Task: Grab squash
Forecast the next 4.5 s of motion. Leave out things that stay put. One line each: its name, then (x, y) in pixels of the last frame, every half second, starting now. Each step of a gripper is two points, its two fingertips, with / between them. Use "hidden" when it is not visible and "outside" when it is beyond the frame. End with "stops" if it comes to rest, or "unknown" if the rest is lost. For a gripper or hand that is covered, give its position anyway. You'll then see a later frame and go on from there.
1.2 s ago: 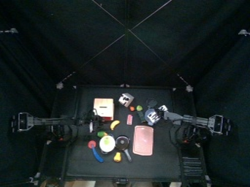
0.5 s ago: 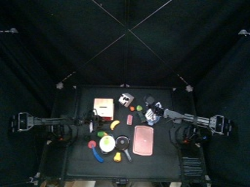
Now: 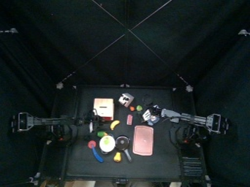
robot's right gripper: (139, 115)/(144, 111) (136, 123)/(141, 118) (132, 132)/(136, 125) (127, 137)/(130, 129) (123, 149)/(124, 140) (118, 161)/(117, 151) (117, 164)/(117, 154) (117, 163)/(117, 153) stops

